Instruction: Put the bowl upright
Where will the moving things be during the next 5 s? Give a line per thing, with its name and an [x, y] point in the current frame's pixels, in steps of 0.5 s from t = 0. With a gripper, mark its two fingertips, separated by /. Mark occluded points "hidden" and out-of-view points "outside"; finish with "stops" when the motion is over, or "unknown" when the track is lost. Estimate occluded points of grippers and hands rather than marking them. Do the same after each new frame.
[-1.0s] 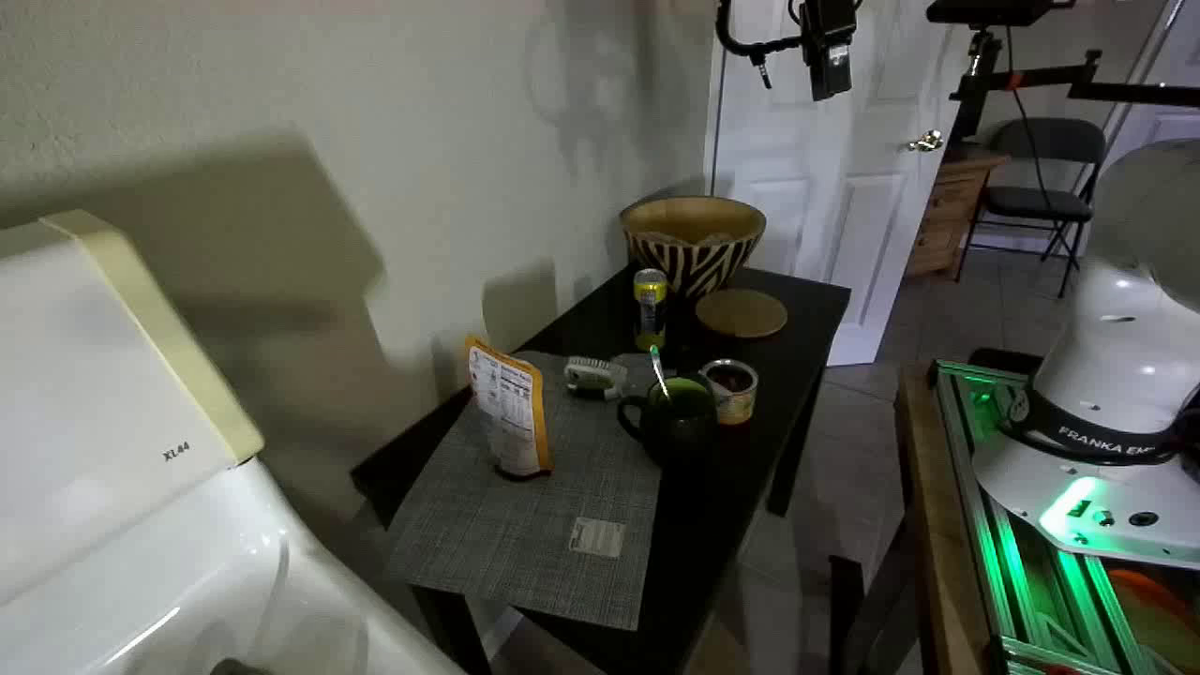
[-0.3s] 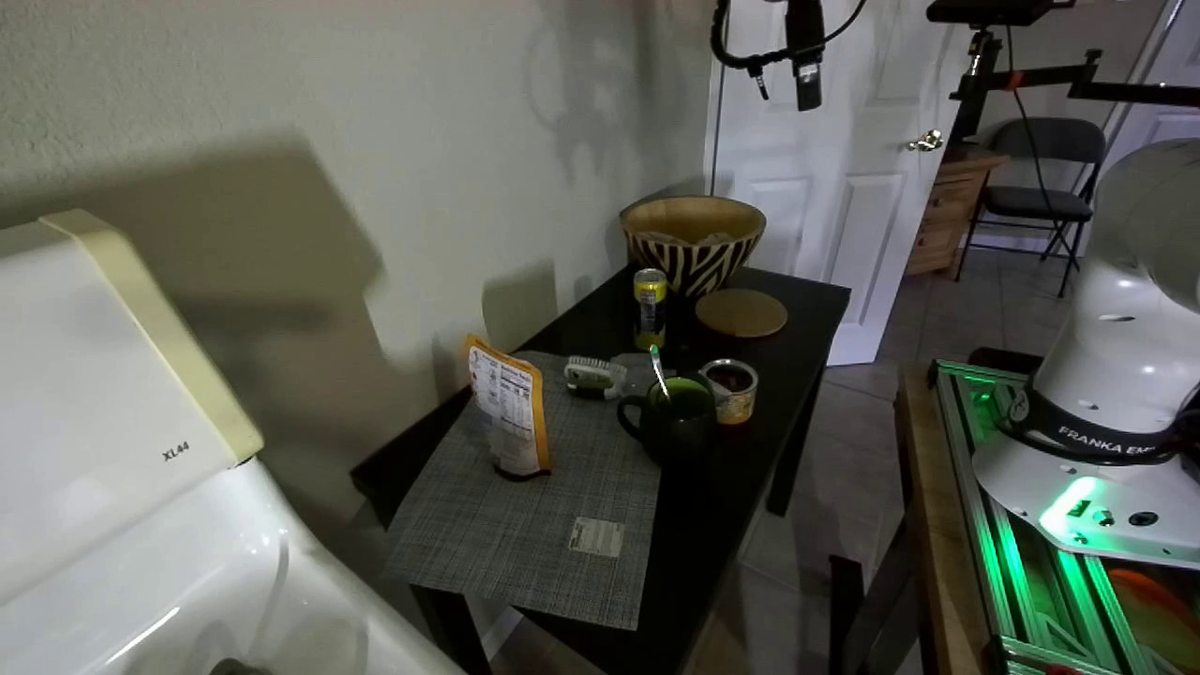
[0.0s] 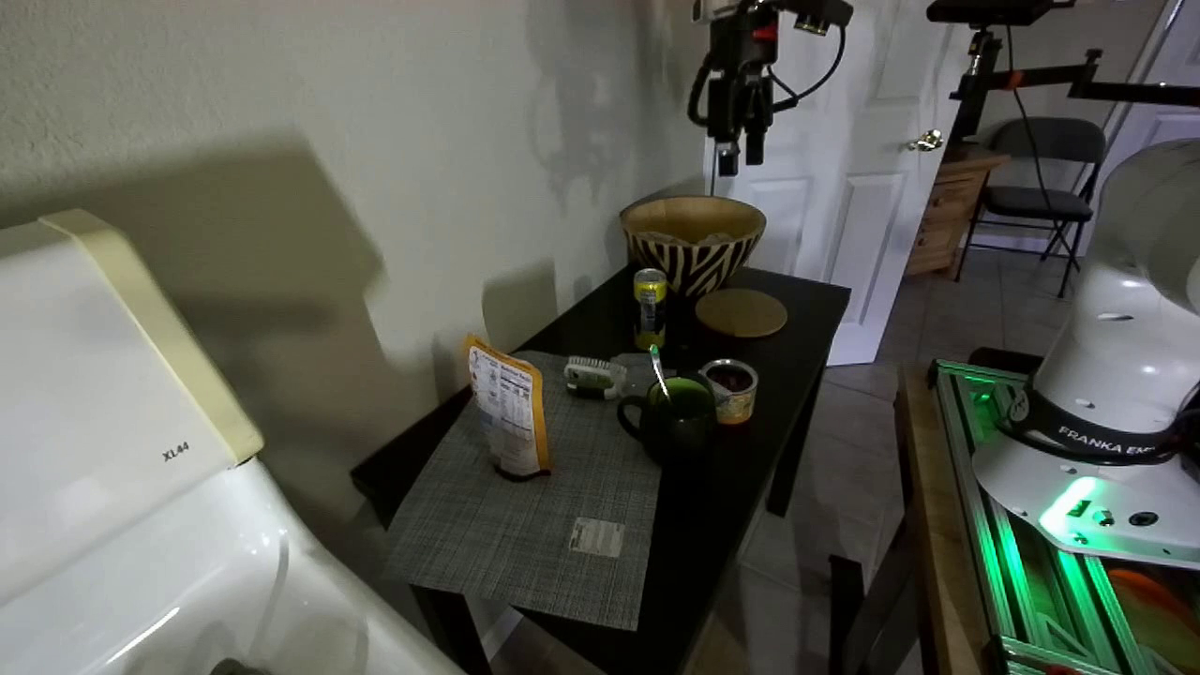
clear plastic bowl: [634, 375] [634, 375] [634, 375] [634, 375] [634, 375] [634, 375] [634, 375] [628, 374] [621, 373] [614, 371] [602, 348]
white and green scrub brush: [594, 379] [594, 379] [594, 379] [594, 379] [594, 379] [594, 379] [594, 379] [593, 378] [591, 377] [571, 378] [564, 378]
gripper: [755, 164]/[732, 175] [728, 233]/[694, 252] [707, 236]/[668, 254] [679, 287]/[635, 311] [653, 329]/[608, 355] [649, 334]/[603, 359] [645, 350]/[600, 374] [645, 359]/[601, 384] [647, 362]/[620, 379] [630, 366]/[630, 366] [624, 349]/[624, 349]

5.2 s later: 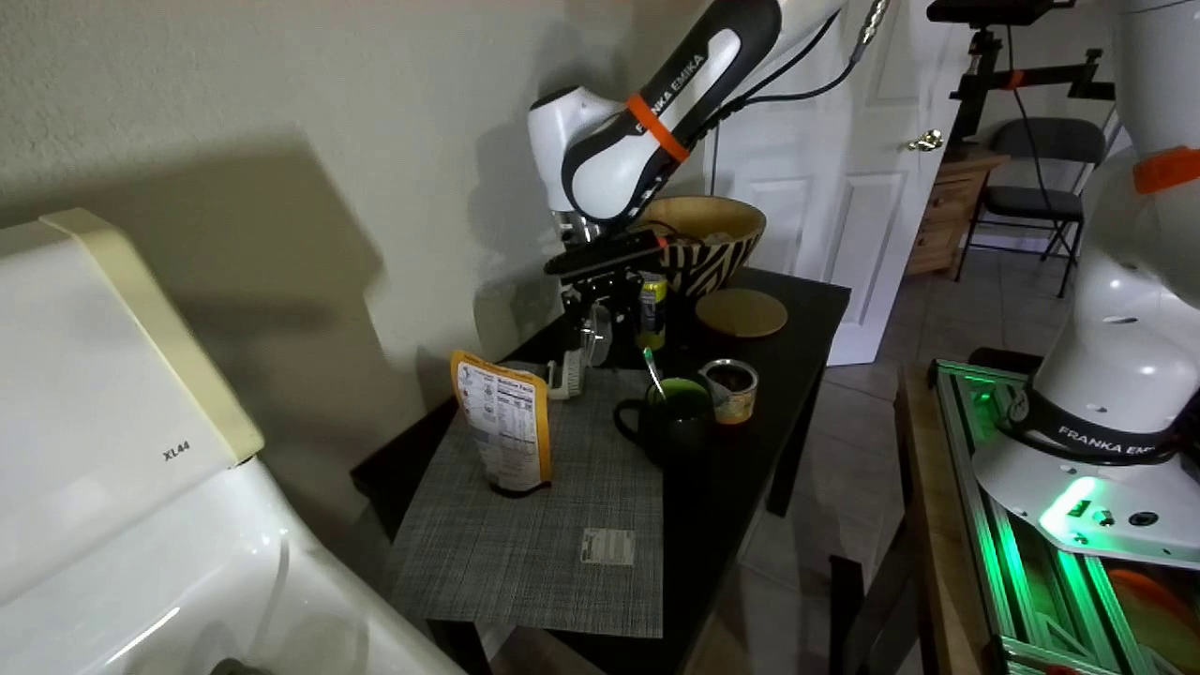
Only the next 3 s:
clear plastic bowl: [596, 336] [595, 309] [606, 338] [607, 371] [597, 385] [593, 393] [587, 404]
gripper: [615, 333]/[615, 333] [610, 302]/[610, 302] [622, 346]/[622, 346] [615, 374]/[615, 374] [604, 384]/[604, 384] [605, 395]/[598, 397] [627, 376]/[601, 387]

